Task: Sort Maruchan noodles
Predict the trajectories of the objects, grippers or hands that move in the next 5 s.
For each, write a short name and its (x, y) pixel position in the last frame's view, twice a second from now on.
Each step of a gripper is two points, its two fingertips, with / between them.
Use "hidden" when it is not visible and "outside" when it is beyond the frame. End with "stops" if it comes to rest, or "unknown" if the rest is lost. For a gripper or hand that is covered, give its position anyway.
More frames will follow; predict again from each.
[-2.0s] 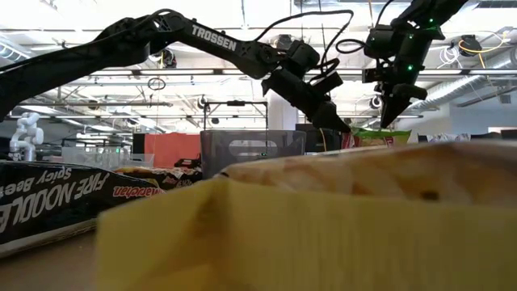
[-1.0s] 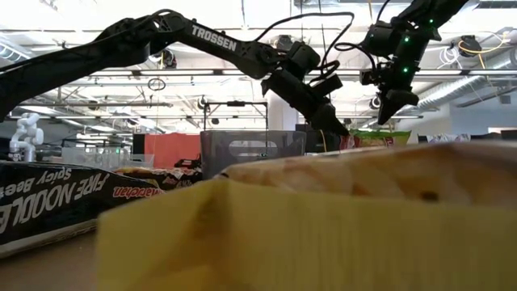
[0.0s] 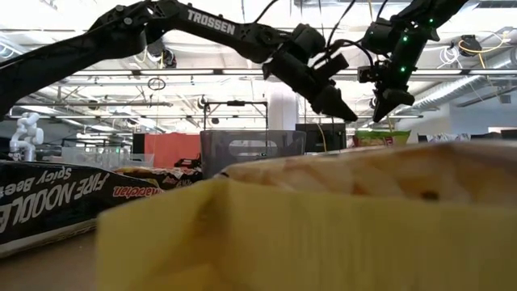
robot's left gripper: (356, 117)/(356, 118) (336, 130)/(336, 130) (321, 137)/(322, 137) (321, 140)/(322, 140) (318, 139)/(319, 138) (316, 129)/(317, 129) (316, 127)/(317, 127) (315, 127)/(316, 127) (280, 97)/(281, 96) (246, 82)/(246, 80) (221, 42)/(222, 40)
robot's right gripper: (375, 122)/(375, 122) (368, 121)/(368, 121) (362, 120)/(362, 120) (362, 119)/(362, 119) (361, 120)/(361, 120) (364, 145)/(364, 145) (372, 157)/(372, 157) (379, 156)/(379, 156) (378, 104)/(378, 104) (384, 67)/(384, 67) (381, 64)/(381, 64)

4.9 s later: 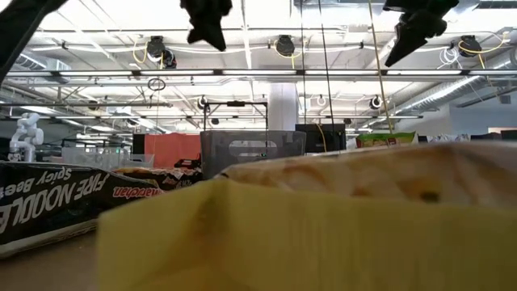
robot's left gripper: (223, 50)/(224, 49) (212, 37)/(213, 35) (196, 34)/(196, 32) (188, 31)/(189, 29) (188, 31)/(189, 29) (189, 31)/(189, 29) (189, 31)/(189, 29) (191, 28)/(191, 27) stops
robot's right gripper: (386, 66)/(386, 66) (341, 74)/(341, 74) (296, 86)/(296, 86) (361, 106)/(361, 106) (418, 102)/(418, 102) (452, 132)/(448, 134) (459, 137)/(443, 144) (482, 171)/(468, 175) (457, 180)/(445, 181) (438, 178)/(426, 179) (433, 183)/(422, 184)

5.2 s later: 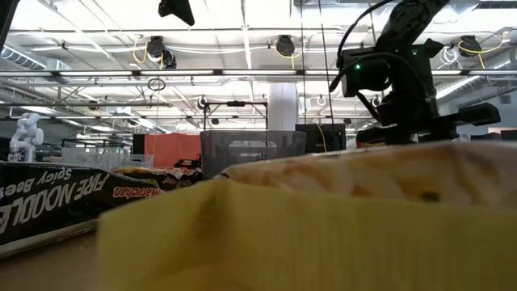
green Maruchan noodle packet: hidden hidden hidden hidden hidden (407, 120) (390, 108) (362, 89) (339, 78) (338, 101) (336, 121)
robot's right gripper: (438, 183)/(426, 184) (467, 192)/(455, 194) (463, 193)/(461, 193) (463, 180)/(463, 180) (424, 126)/(424, 126) (406, 95)/(406, 95) (365, 56)/(365, 56) (342, 40)/(342, 40) (339, 46)/(339, 46) (336, 72)/(336, 72) (327, 95)/(327, 95)

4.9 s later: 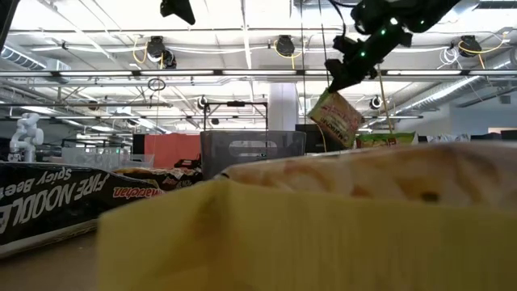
green Maruchan noodle packet: (336, 118) (335, 135) (336, 138) (339, 131) (336, 125) (335, 123) (332, 121) (330, 120) stops
robot's left gripper: (194, 25)/(194, 23) (194, 25)/(194, 23) (194, 25)/(194, 23) (194, 25)/(194, 23) (194, 25)/(194, 23) (194, 25)/(194, 24) (193, 36)/(194, 35) (219, 62)/(220, 61) (269, 87)/(270, 87) (297, 82)/(298, 81) (305, 95)/(306, 94)
robot's right gripper: (329, 91)/(329, 91) (325, 109)/(325, 109) (331, 118)/(331, 118) (339, 103)/(339, 103) (334, 97)/(334, 97) (333, 97)/(333, 97) (330, 92)/(330, 92) (328, 91)/(328, 91) (328, 91)/(328, 91) (329, 90)/(329, 90) (329, 86)/(329, 86)

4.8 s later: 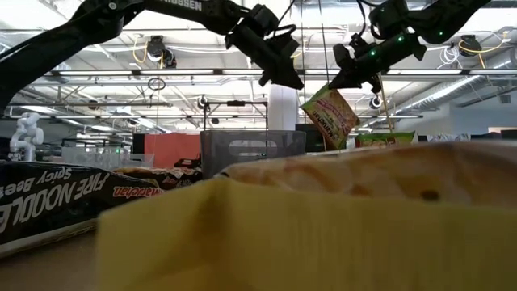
robot's left gripper: (302, 88)/(303, 87) (309, 99)/(310, 98) (310, 102)/(311, 102) (313, 99)/(314, 99) (306, 87)/(307, 87) (298, 99)/(299, 98) (300, 101)/(301, 100) (301, 103)/(302, 102) (304, 109)/(305, 109) (311, 116)/(312, 116) (309, 117)/(310, 116)

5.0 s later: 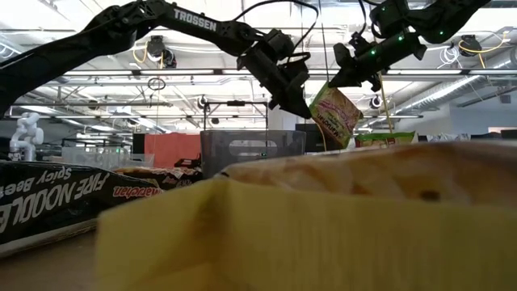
green Maruchan noodle packet: (336, 115) (339, 114) (342, 113) (344, 117) (346, 122) (347, 125) (345, 122) (351, 127) (354, 133) (351, 139) (351, 144)
robot's left gripper: (309, 117)/(310, 116) (309, 117)/(309, 117) (314, 111)/(314, 111) (322, 107)/(322, 107) (327, 103)/(327, 103) (331, 101)/(331, 101) (332, 99)/(332, 99) (332, 103)/(332, 103) (334, 114)/(334, 114) (325, 119)/(325, 119) (330, 119)/(330, 119)
robot's right gripper: (328, 86)/(328, 86) (330, 82)/(330, 82) (336, 83)/(336, 83) (340, 91)/(340, 91) (348, 100)/(348, 100) (352, 110)/(352, 110) (352, 108)/(352, 108) (361, 107)/(361, 107) (362, 107)/(362, 107) (365, 118)/(365, 118) (362, 121)/(362, 121)

